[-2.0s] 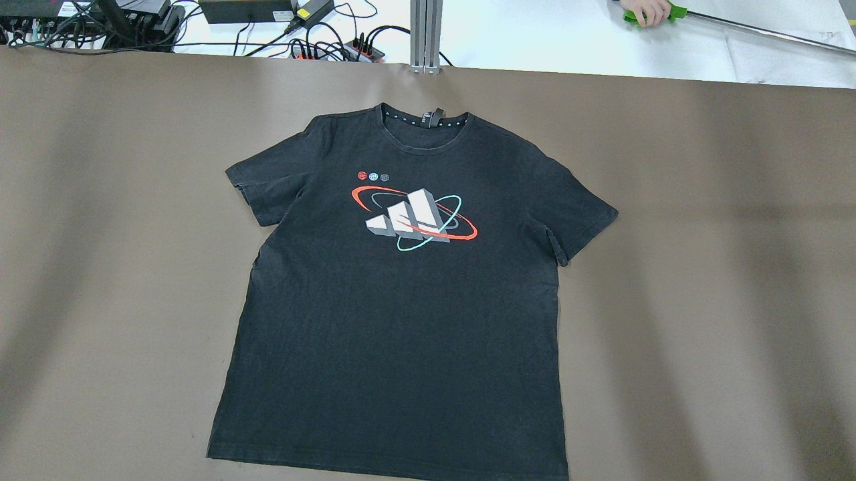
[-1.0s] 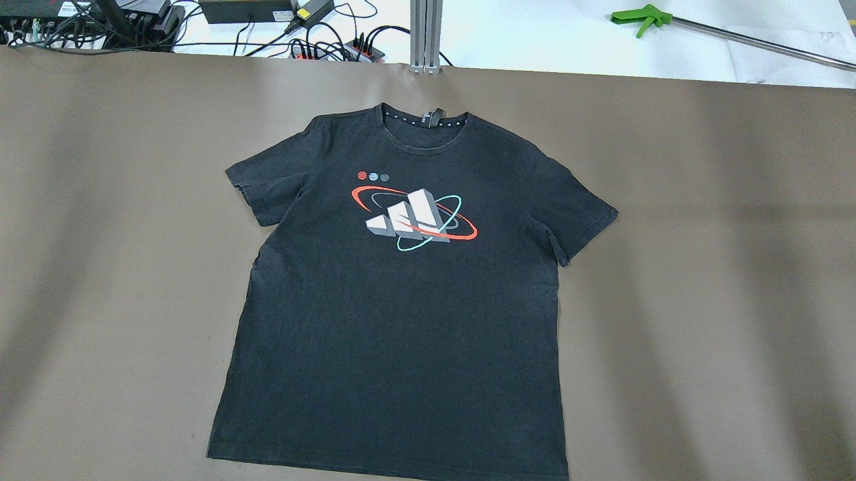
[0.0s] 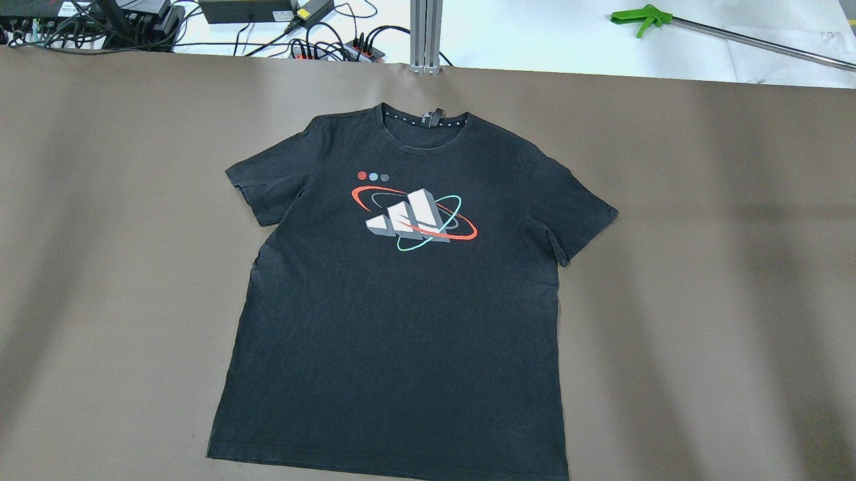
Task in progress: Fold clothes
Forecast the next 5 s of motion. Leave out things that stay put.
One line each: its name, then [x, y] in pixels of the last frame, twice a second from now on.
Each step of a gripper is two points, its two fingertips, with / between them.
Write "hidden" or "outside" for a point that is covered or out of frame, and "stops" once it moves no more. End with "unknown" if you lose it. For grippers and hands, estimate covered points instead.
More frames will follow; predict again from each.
robot's left gripper: outside outside outside outside outside outside [27, 75]/[73, 86] [107, 91]/[148, 98] [161, 103]/[201, 109] [184, 106]/[224, 112] [191, 101]/[231, 107]
robot's right gripper: outside outside outside outside outside [852, 160]/outside [734, 157]/[782, 144] [687, 162]/[732, 156] [652, 173]/[692, 170] [613, 185]/[653, 186] [601, 194]/[640, 194]

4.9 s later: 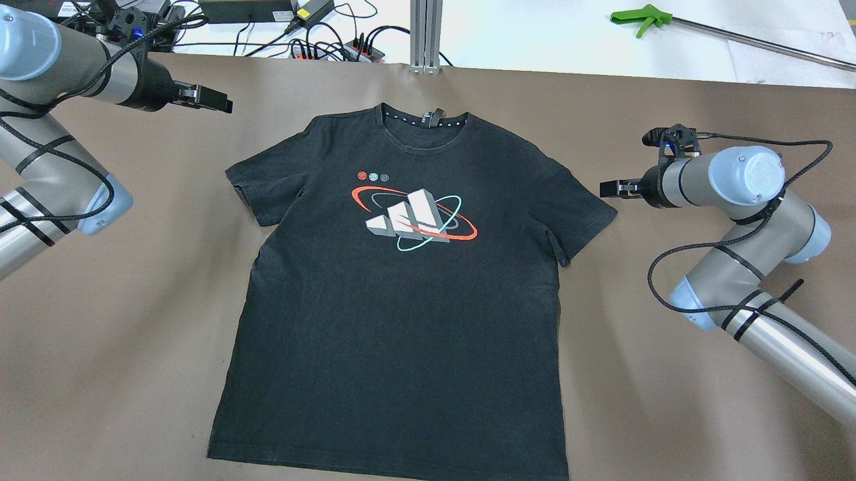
robot's right gripper: [604, 191]/[644, 192] [588, 199]/[626, 200] [583, 198]/[621, 198] [589, 205]/[627, 205] [589, 213]/[626, 213] [594, 219]/[601, 219] [592, 209]/[596, 209] [551, 186]/[556, 186] [504, 179]/[509, 179] [491, 180]/[496, 180] [478, 181]/[511, 179]

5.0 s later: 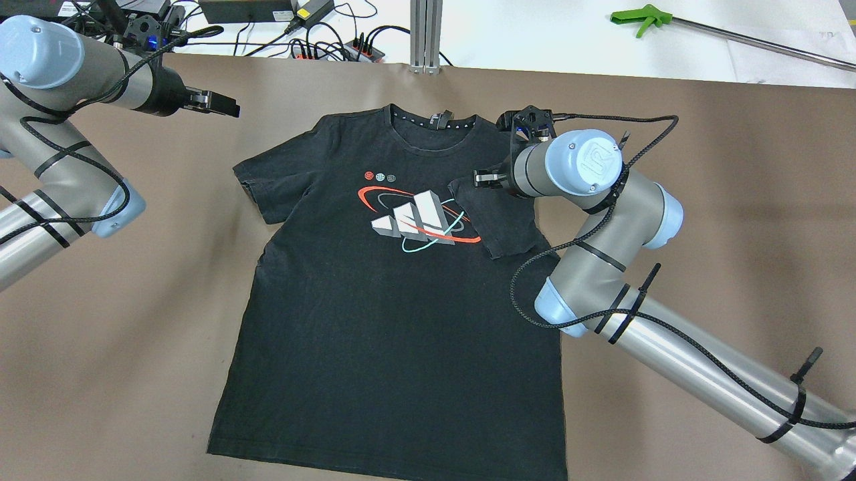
robot's left gripper: [197, 105]/[237, 111] [205, 109]/[245, 117] [221, 139]/[259, 150] [217, 149]/[254, 160] [226, 155]/[262, 166] [227, 157]/[262, 170] [229, 159]/[258, 170] [233, 164]/[250, 171] [250, 161]/[251, 161] [254, 144]/[256, 145] [287, 154]/[289, 154]
robot's right gripper: [478, 181]/[511, 179] [476, 180]/[519, 178] [485, 171]/[528, 170] stops

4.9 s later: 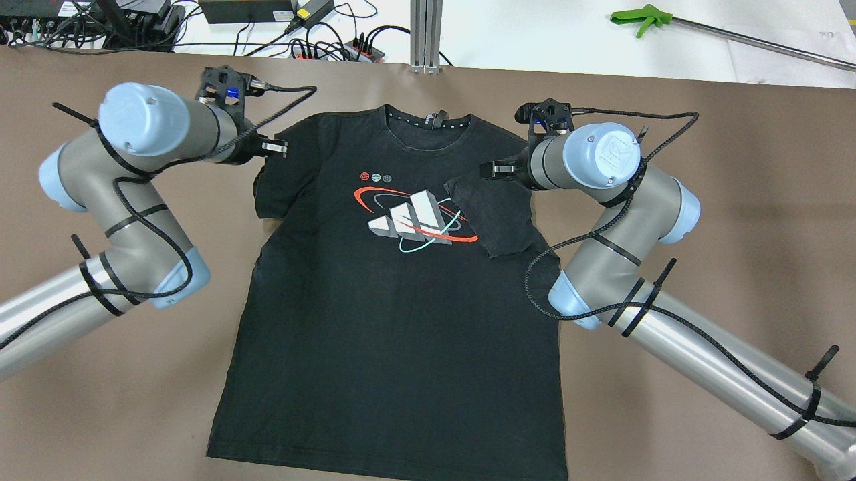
robot's left gripper: [271, 146]/[273, 146] [351, 164]/[353, 164] [375, 162]/[377, 162] [374, 161]/[378, 162] [372, 155]/[377, 156] [342, 124]/[352, 125] [316, 116]/[347, 117] [309, 103]/[347, 103] [313, 109]/[342, 109] [321, 112]/[342, 113] [332, 111]/[333, 111]

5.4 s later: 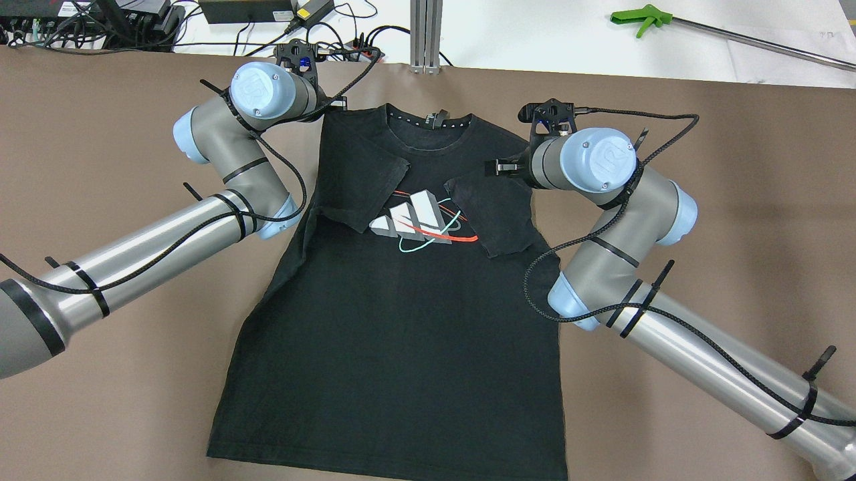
black printed T-shirt: [404, 303] [391, 289] stops
robot's left gripper: [320, 102]/[320, 102] [299, 91]/[300, 91] [293, 80]/[305, 81] [263, 87]/[302, 87] [218, 133]/[256, 134] [240, 170]/[279, 174] [255, 192]/[297, 196] [264, 212]/[304, 217] [269, 218]/[303, 222] [282, 220]/[294, 222] [286, 212]/[287, 213]

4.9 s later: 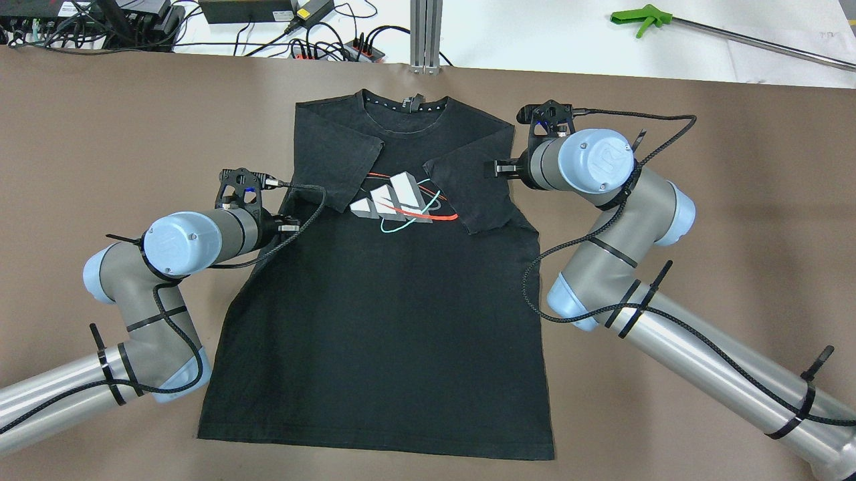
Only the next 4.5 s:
black printed T-shirt: [389, 286] [388, 284] [377, 279] [369, 278] stops
robot's left gripper: [286, 215]/[288, 216] [276, 199]/[278, 199] [251, 188]/[252, 188] [237, 193]/[238, 193] [212, 179]/[236, 183] [189, 157]/[233, 165] [215, 177]/[257, 176] [182, 212]/[223, 204] [164, 223]/[205, 211] [154, 270]/[193, 260]
robot's right gripper: [495, 170]/[537, 169] [495, 171]/[537, 170] [494, 172]/[537, 171] [495, 172]/[537, 171] [495, 172]/[538, 171] [495, 173]/[538, 172] [487, 185]/[529, 185] [491, 231]/[533, 234] [501, 304]/[544, 313] [527, 384]/[569, 391]

